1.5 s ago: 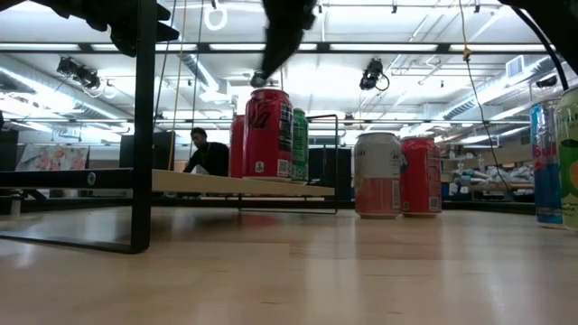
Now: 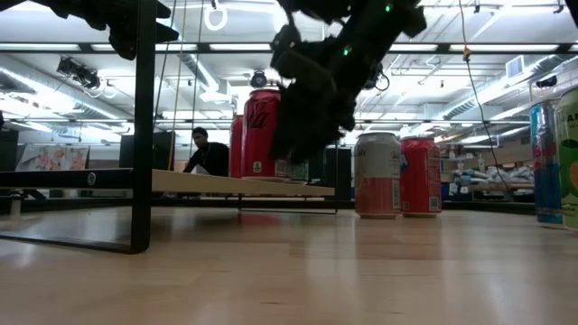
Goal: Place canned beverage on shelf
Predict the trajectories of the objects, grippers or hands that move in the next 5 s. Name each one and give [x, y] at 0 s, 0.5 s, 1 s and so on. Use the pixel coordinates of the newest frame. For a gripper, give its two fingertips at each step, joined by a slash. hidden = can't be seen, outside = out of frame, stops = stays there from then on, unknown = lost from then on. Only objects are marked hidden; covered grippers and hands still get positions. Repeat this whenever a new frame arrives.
red soda can with black label: [266, 135] [260, 137] [254, 138] [248, 139] [247, 140] [239, 141] [234, 141] stops
robot's left gripper: [178, 35]/[170, 14] [177, 37]/[169, 16] [176, 40]/[168, 19] [176, 40]/[168, 20] [175, 45]/[167, 26] stops
robot's right gripper: [269, 160]/[291, 166] [237, 146]/[263, 159] [236, 147]/[262, 161] [222, 152]/[248, 164] [240, 155]/[266, 156] [232, 150]/[258, 152] [230, 148]/[256, 151] [249, 145]/[274, 147] [331, 117]/[343, 119] [358, 149]/[367, 149] [365, 165]/[373, 166]

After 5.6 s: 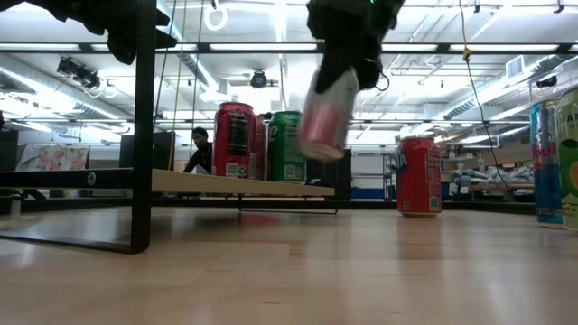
white and pink can: [328, 112] [296, 117] [284, 134] stops
robot's right gripper: [315, 90]/[327, 108] [284, 96]/[299, 111] [271, 116]/[286, 123] [273, 118]/[288, 123] [268, 129]/[285, 133] [266, 127]/[283, 131] [263, 123]/[281, 129] [254, 103]/[275, 109] [278, 78]/[294, 79] [337, 105]/[343, 100] [375, 118]/[385, 116]

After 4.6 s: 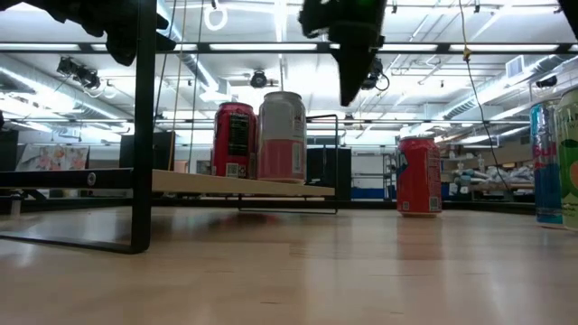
red soda can with blue patch: [419, 177] [419, 177] [419, 177] [419, 177] [419, 177] [409, 161] [395, 142] [387, 103] [380, 72] [373, 56] [366, 43]
robot's left gripper: [175, 46]/[167, 26] [175, 45]/[167, 25] [175, 46]/[167, 26] [175, 47]/[167, 27] [175, 47]/[167, 27] [175, 47]/[167, 27] [173, 39]/[161, 17] [209, 12]/outside [266, 30]/outside [316, 56]/[318, 22] [329, 70]/[337, 37]
robot's right gripper: [345, 107]/[351, 102] [383, 123]/[394, 121] [398, 140]/[410, 139] [408, 156]/[423, 158] [404, 177]/[420, 180] [402, 177]/[415, 181] [381, 144]/[393, 156] [372, 80]/[379, 107] [367, 53]/[368, 87] [361, 8]/[353, 46] [352, 3]/[343, 38]

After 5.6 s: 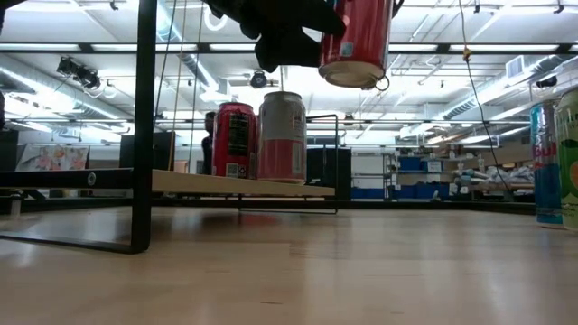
red soda can with blue patch: [358, 27] [360, 19] [350, 27] [321, 55] [283, 92] [253, 123] [253, 125] [253, 124] [256, 125] [245, 125] [228, 125]
robot's left gripper: [334, 63]/[340, 32] [323, 68]/[322, 32] [303, 74]/[302, 46] [241, 38]/[226, 9] [213, 41]/[197, 15] [212, 41]/[196, 13] [213, 40]/[196, 14] [227, 52]/[216, 29] [226, 57]/[213, 33] [222, 68]/[212, 45] [225, 50]/[208, 27]
robot's right gripper: outside/[333, 30] outside/[338, 22] outside/[334, 26] [292, 21]/[297, 54] [246, 70]/[262, 91] [230, 113]/[250, 121] [226, 117]/[250, 129] [235, 83]/[259, 97] [272, 60]/[285, 74] [275, 85]/[286, 109] [235, 96]/[250, 119]

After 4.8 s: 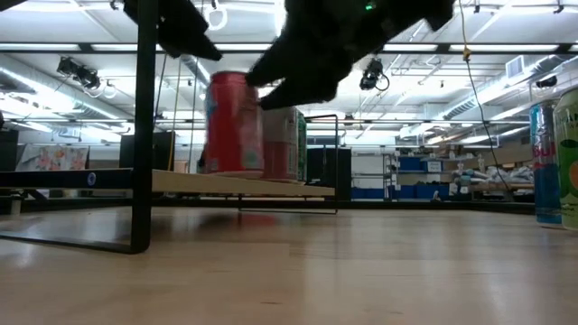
red soda can with blue patch: [234, 125] [219, 126] [220, 126] [208, 130] [199, 131] [197, 131] stops
robot's left gripper: [220, 59]/[207, 32] [222, 54]/[200, 33] [235, 84]/[217, 62] [222, 91]/[201, 81] [219, 76]/[203, 61] [211, 76]/[214, 62] [211, 90]/[211, 72] [207, 100]/[207, 86] [205, 101]/[198, 84] [213, 68]/[198, 44] [211, 79]/[186, 73]
robot's right gripper: [247, 84]/[261, 108] [240, 90]/[254, 112] [288, 60]/[298, 77] [298, 54]/[307, 71] [297, 54]/[307, 71] [297, 52]/[306, 70] [295, 48]/[304, 67] [294, 47]/[303, 66] [293, 45]/[302, 64] stops

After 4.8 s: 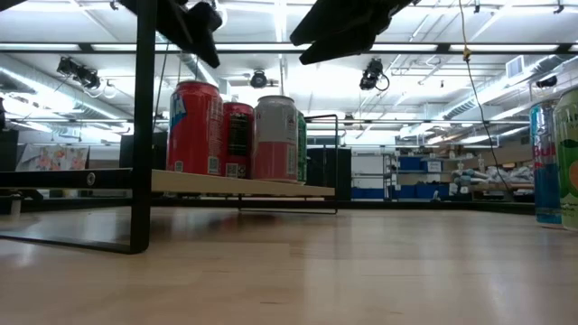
robot's left gripper: [218, 68]/[193, 54] [187, 88]/[164, 79] [176, 112]/[160, 103] [192, 113]/[188, 99] [207, 121]/[200, 109] [212, 119]/[184, 118] [215, 116]/[180, 121] [218, 113]/[176, 124] [222, 115]/[174, 126] [226, 105]/[181, 116] [230, 72]/[189, 87]
robot's right gripper: [291, 43]/[301, 63] [290, 47]/[300, 66] [291, 43]/[301, 63] [290, 40]/[299, 61] [289, 38]/[298, 60] [289, 38]/[298, 60] [288, 37]/[298, 59] [288, 36]/[298, 59] [286, 33]/[296, 56] stops

